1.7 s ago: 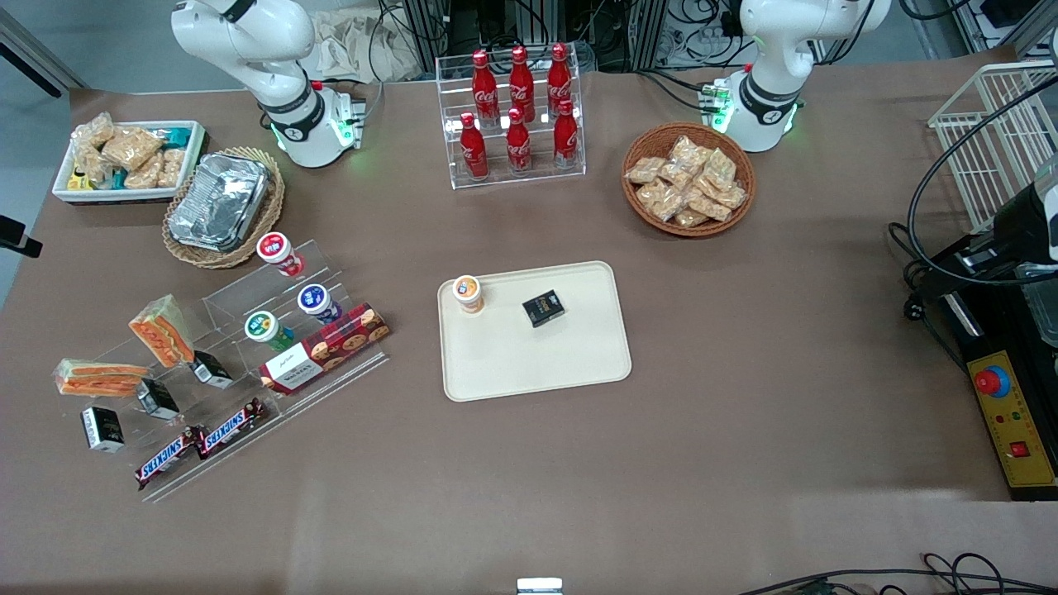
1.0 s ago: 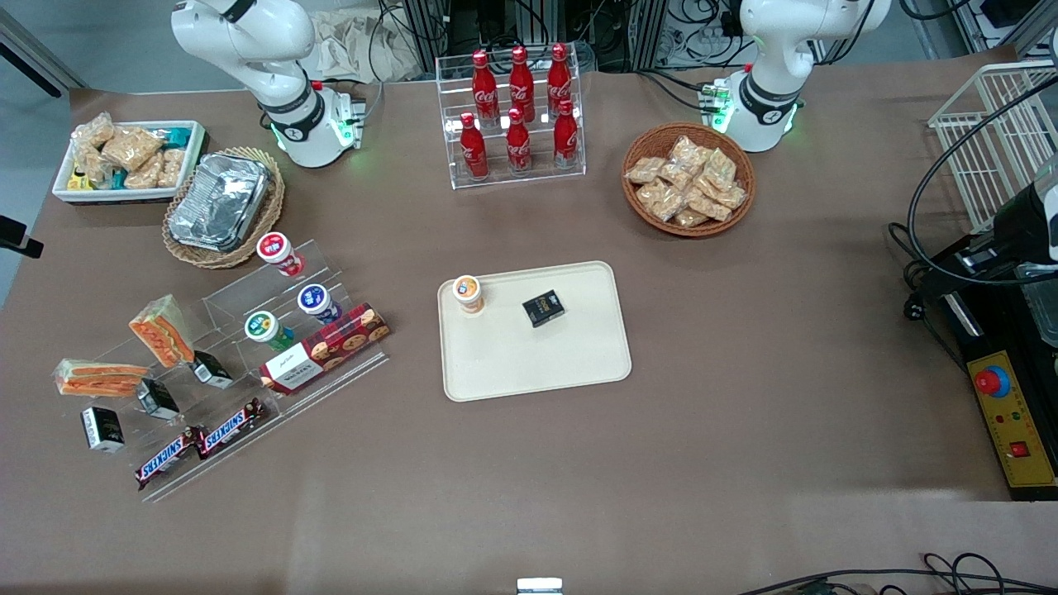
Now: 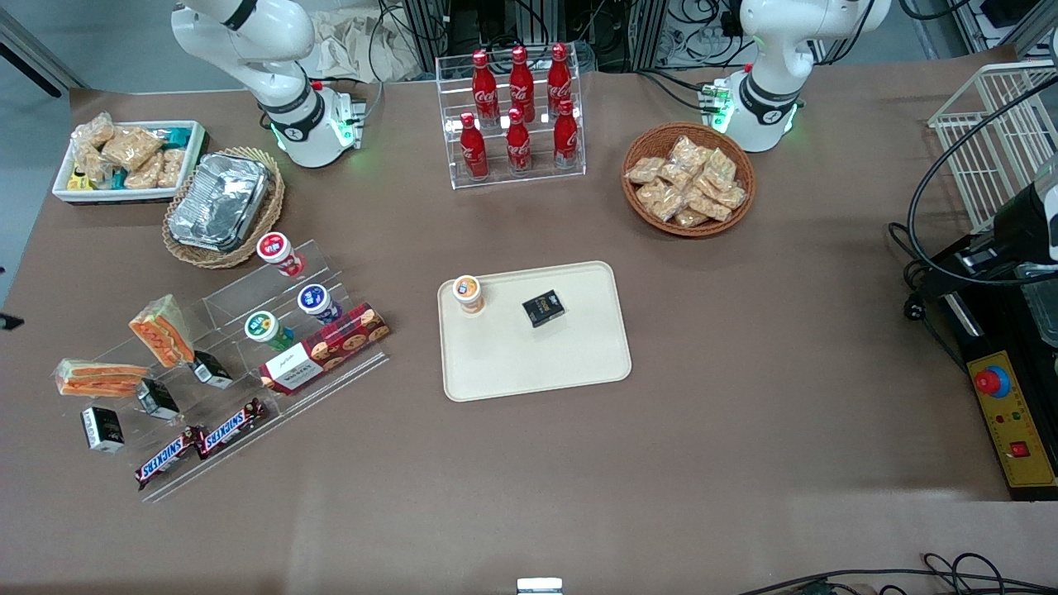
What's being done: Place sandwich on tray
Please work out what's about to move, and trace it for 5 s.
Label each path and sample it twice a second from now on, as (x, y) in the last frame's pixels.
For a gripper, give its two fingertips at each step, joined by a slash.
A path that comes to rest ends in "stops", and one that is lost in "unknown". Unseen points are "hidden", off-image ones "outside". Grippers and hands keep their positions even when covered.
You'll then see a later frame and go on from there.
wrapped triangular sandwich: (101, 378) (101, 378) (101, 378) (101, 378) (101, 378) (101, 378) (102, 380) (103, 379) (92, 372) (65, 363) (47, 361)
gripper: (2, 278)/(18, 326) outside outside (36, 359)/outside (59, 364)/(24, 414) (84, 364)/(54, 413) (102, 366)/(80, 409) (109, 369)/(101, 393) (97, 366)/(93, 385) (62, 355)/(61, 375) (48, 353)/(53, 368)

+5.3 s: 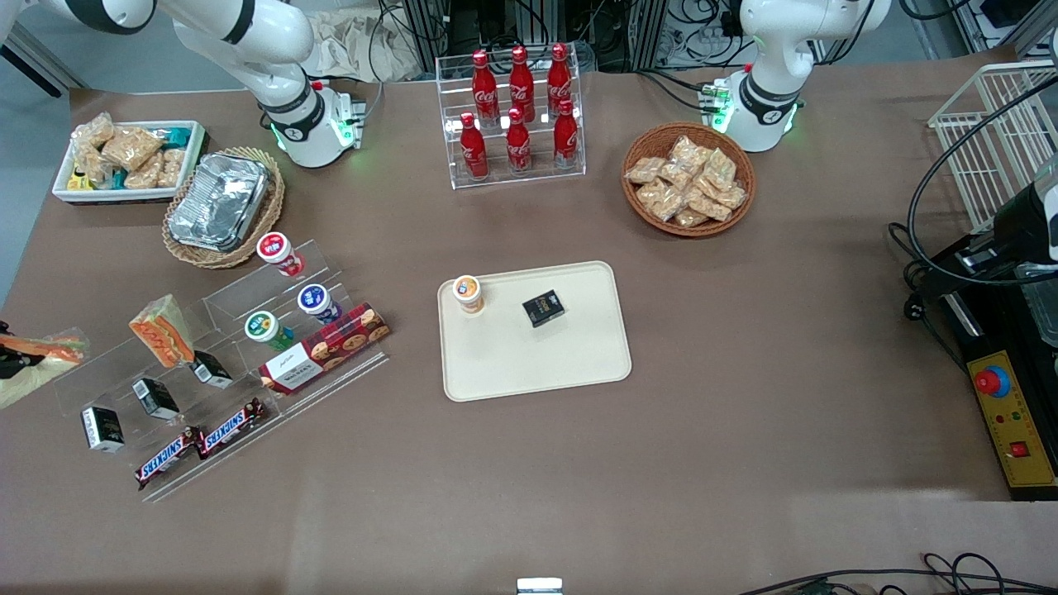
wrapped triangular sandwich: (36, 360) (49, 373) (150, 374) (252, 366) (353, 359) (409, 371) (498, 362) (516, 376) (529, 371) stops
gripper: (39, 352)/(42, 361) (64, 348)/(71, 352) (156, 343)/(167, 344) (250, 329)/(262, 326) (338, 325)/(350, 320) (375, 346)/(384, 338) (466, 347)/(471, 338) (484, 378)/(486, 370) (501, 379)/(501, 370) (512, 377)/(512, 353) (508, 384)/(513, 342)

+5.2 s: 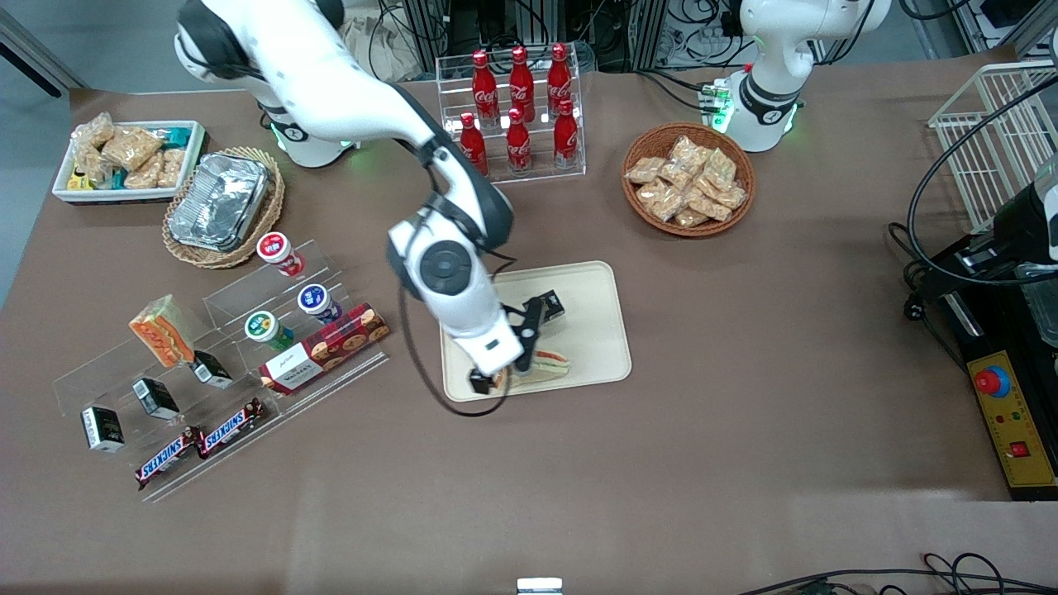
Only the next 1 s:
gripper: (487, 383)/(499, 338) (332, 390)/(371, 344) (148, 334)/(212, 309)

